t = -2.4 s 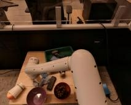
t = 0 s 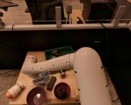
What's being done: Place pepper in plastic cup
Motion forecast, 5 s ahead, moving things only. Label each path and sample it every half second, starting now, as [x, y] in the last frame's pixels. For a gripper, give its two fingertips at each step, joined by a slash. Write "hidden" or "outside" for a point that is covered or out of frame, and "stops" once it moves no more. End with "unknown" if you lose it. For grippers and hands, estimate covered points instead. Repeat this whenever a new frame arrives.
red pepper: hidden hidden [33, 74] [27, 71] hidden [26, 70] stops
crumpled blue-grey cloth: [41, 81] [40, 81] [40, 82] [39, 83] [39, 83] [39, 82] [35, 81] [34, 80] [33, 79] stops
robot's right gripper: [34, 78]/[31, 76] [37, 80]/[28, 75] [37, 80]/[28, 75] [37, 80]/[30, 76] [36, 81]/[28, 76] [38, 81]/[28, 73] [34, 77]/[24, 70] [31, 74]/[20, 68] [29, 72]/[17, 67] [29, 72]/[18, 67] [28, 73]/[20, 70]

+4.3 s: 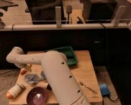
red pepper: [26, 70] [26, 70] [26, 71] [26, 70] [25, 67] [26, 64] [33, 63] [38, 63] [41, 67] [42, 71] [44, 72]
robot's right gripper: [29, 71]/[17, 66] [29, 72]/[18, 68] [26, 72]/[21, 71] [24, 71]/[23, 71] [22, 67]/[22, 67] [22, 64]/[21, 64] [32, 63]/[31, 62] [36, 63]/[36, 62] [39, 67]/[39, 67] [43, 73]/[41, 72] [45, 75]/[40, 72]

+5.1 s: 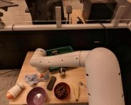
robot's right gripper: [45, 76]/[39, 71] [47, 77]/[37, 69] stops

